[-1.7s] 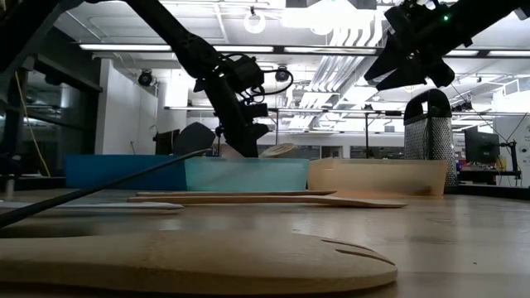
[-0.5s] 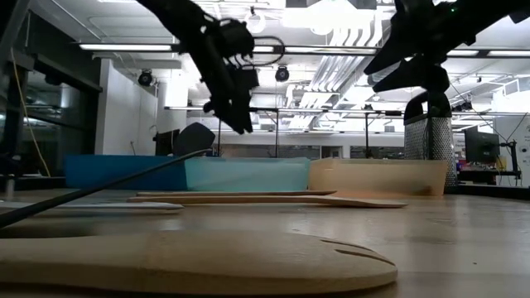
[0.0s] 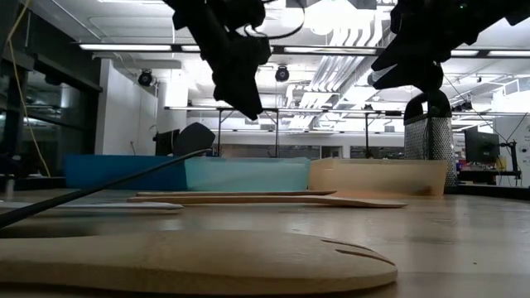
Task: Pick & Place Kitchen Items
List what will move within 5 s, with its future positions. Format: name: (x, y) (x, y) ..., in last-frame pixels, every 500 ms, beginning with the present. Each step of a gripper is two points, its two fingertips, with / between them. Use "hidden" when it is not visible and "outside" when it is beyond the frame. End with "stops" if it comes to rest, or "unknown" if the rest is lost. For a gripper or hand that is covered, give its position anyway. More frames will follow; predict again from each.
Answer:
wooden spatula: (267, 200) (267, 200) (267, 200) (267, 200) (267, 200) (267, 200) (267, 200) (267, 200) (258, 198) (245, 196) (250, 129)
robot's left gripper: (256, 117)/(261, 111) (264, 103)/(268, 95) (274, 117)/(279, 109) (283, 153)/(289, 149) (283, 165)/(290, 164) (281, 175)/(286, 175) (278, 190)/(282, 193) (272, 201)/(275, 205) (269, 208)/(271, 210) (261, 188)/(263, 188) (266, 122)/(270, 120)
robot's right gripper: (373, 71)/(375, 87) (374, 71)/(375, 87) (374, 71)/(375, 88) (376, 75)/(378, 91) (377, 78)/(379, 93) (379, 80)/(381, 95) (382, 85)/(384, 99) stops

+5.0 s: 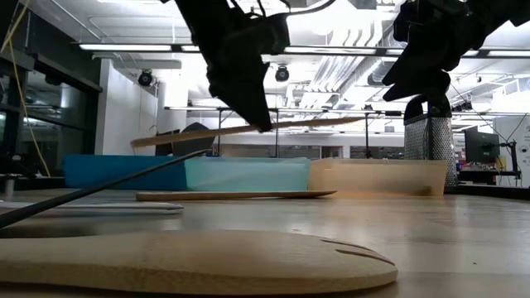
wooden spatula: (250, 129) (254, 129) (257, 128) (261, 127) (256, 142) (255, 151) (256, 152) (257, 152) (254, 158) (252, 164) (251, 168)
robot's left gripper: (266, 122)/(270, 120) (264, 119)/(269, 119) (269, 118)/(273, 118) (259, 128)/(263, 129) (255, 142)/(258, 143) (254, 152)/(257, 153) (255, 154)/(258, 155) (255, 156)/(258, 156) (252, 162)/(255, 162) (252, 171)/(256, 171) (247, 173)/(254, 173)

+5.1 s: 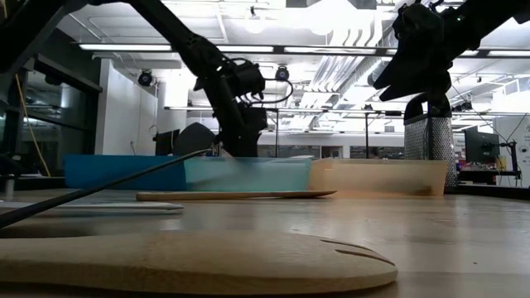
robot's left gripper: (248, 169)/(256, 169) (255, 143)/(261, 142) (257, 123)/(257, 123) (235, 118)/(235, 118) (230, 107)/(230, 107) (209, 72)/(209, 72) (139, 7)/(139, 7) outside outside outside outside
robot's right gripper: (376, 89)/(381, 99) (376, 88)/(381, 99) (379, 87)/(383, 100) (408, 106)/(408, 118) (412, 109)/(411, 120) (415, 112)/(414, 123) (410, 110)/(409, 120) stops

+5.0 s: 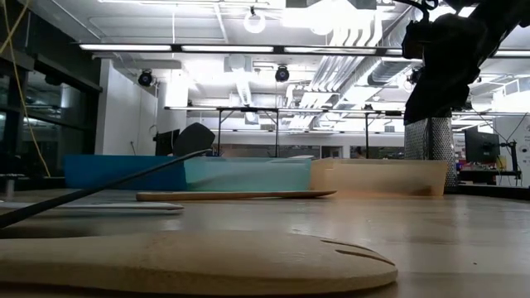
black spatula with metal neck: (79, 195) (79, 195) (79, 193) (79, 190) (97, 101) (123, 12) (152, 20) (164, 65) (164, 86) (162, 109) (155, 125)
robot's left gripper: outside outside outside outside outside outside (170, 18)/(176, 12) (155, 74)/(159, 72) (150, 95)/(152, 97) (144, 123)/(146, 126) (149, 131)/(151, 134)
robot's right gripper: (409, 109)/(409, 120) (409, 109)/(409, 120) (409, 109)/(409, 120) (409, 109)/(409, 120) (409, 109)/(409, 120) (411, 108)/(409, 119) (416, 39)/(404, 58) (424, 24)/(411, 45) stops

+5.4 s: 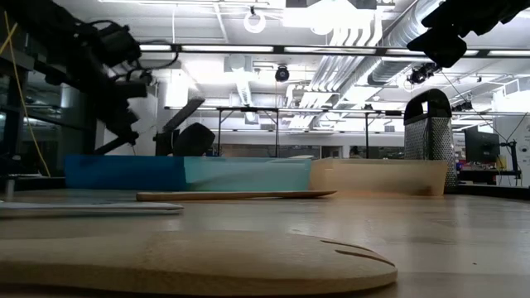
black spatula with metal neck: (146, 133) (132, 145) (132, 154) stops
robot's left gripper: (131, 138)/(134, 142) (117, 150)/(120, 155) (118, 160)/(119, 165) (119, 159)/(121, 167) (125, 146)/(129, 153) (140, 126)/(147, 128) (146, 112)/(151, 110) (119, 96)/(120, 85) (23, 104)/(3, 85) outside outside

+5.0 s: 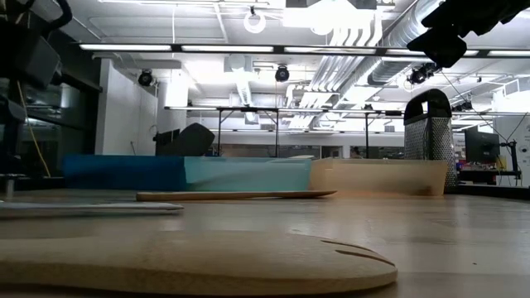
light gray utensil: (84, 207) (88, 207) (92, 208) (152, 158) (226, 97) (301, 35) (313, 17) (310, 11) (308, 11) stops
robot's left gripper: outside outside outside (4, 154)/outside (217, 61)/(218, 49) (320, 13)/(323, 1) (318, 18)/(320, 9) (314, 2)/outside outside (313, 3)/outside (313, 2)/outside
robot's right gripper: (423, 27)/(410, 48) (423, 27)/(410, 48) (423, 27)/(410, 48) (423, 27)/(410, 48) (422, 31)/(407, 47) (422, 32)/(406, 46) (396, 12)/(390, 33) (343, 16)/(345, 29) (314, 10)/(316, 25) (304, 15)/(306, 31) (305, 4)/(306, 21)

